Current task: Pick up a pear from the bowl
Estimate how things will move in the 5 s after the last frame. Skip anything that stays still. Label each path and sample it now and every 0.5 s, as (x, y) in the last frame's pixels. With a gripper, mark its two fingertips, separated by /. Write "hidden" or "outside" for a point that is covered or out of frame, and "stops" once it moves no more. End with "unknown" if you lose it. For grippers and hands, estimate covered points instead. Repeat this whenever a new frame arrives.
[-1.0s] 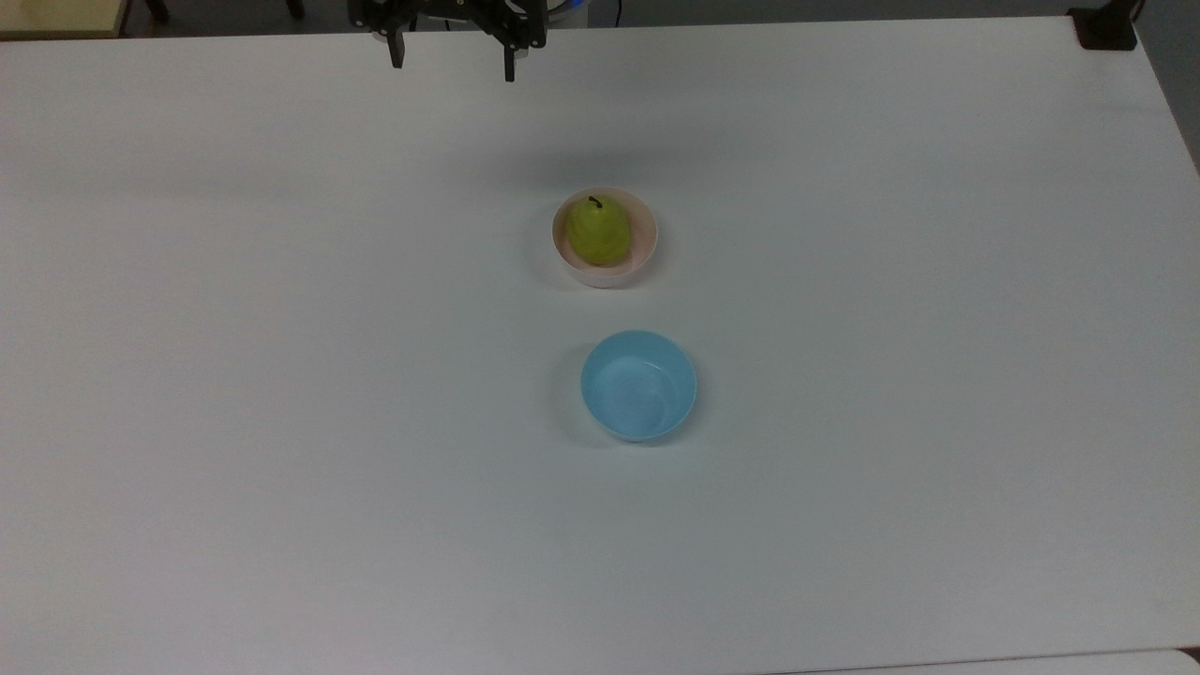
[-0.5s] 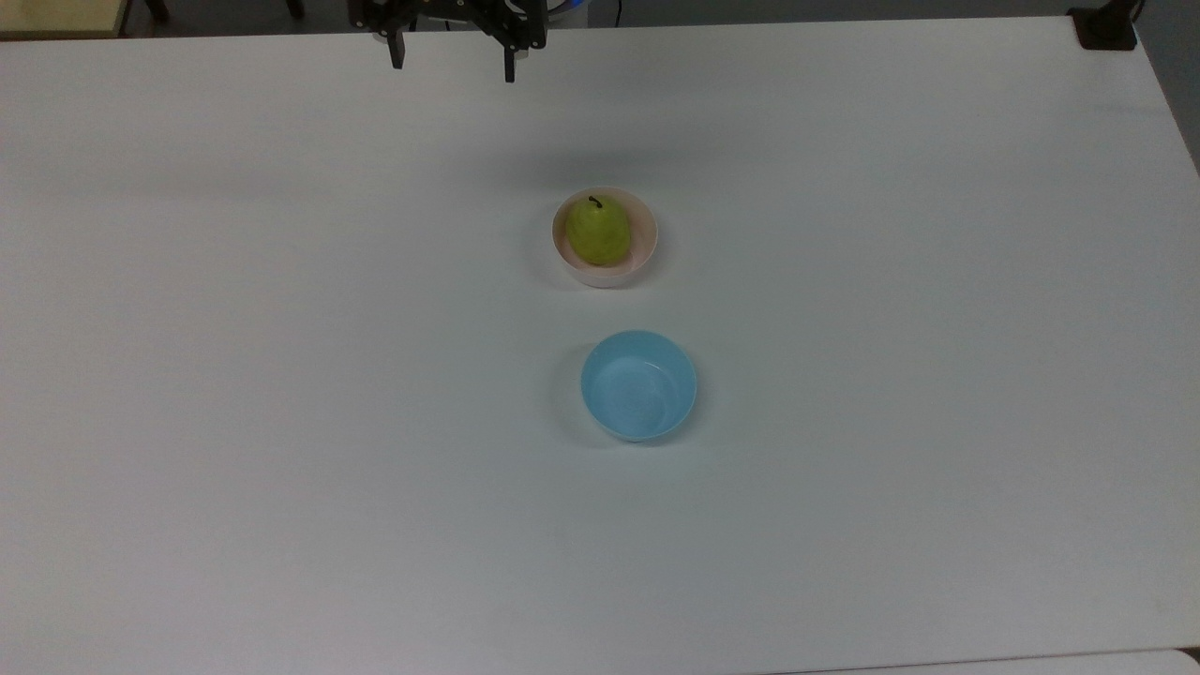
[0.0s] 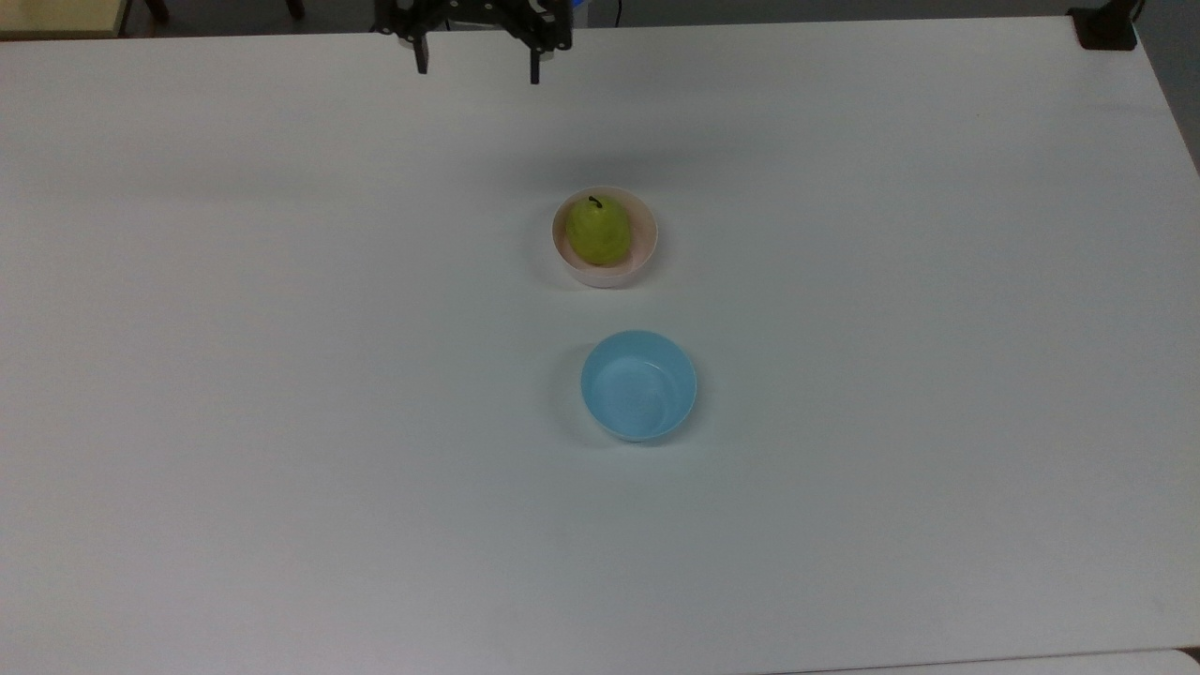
green pear: (598, 231) (598, 231) (598, 231) (598, 231) (598, 231) (601, 229) (602, 180) (560, 103) (430, 113) (370, 185) (375, 251)
gripper: (436, 69)/(533, 82) (538, 92)/(634, 93) (564, 169)/(649, 164) (568, 228)/(643, 222) (571, 243)/(639, 237) (580, 251)/(632, 247) (577, 207)/(633, 203) (536, 106)/(601, 104) (389, 102)/(453, 100) (345, 188)/(405, 188) (350, 256)/(406, 257)

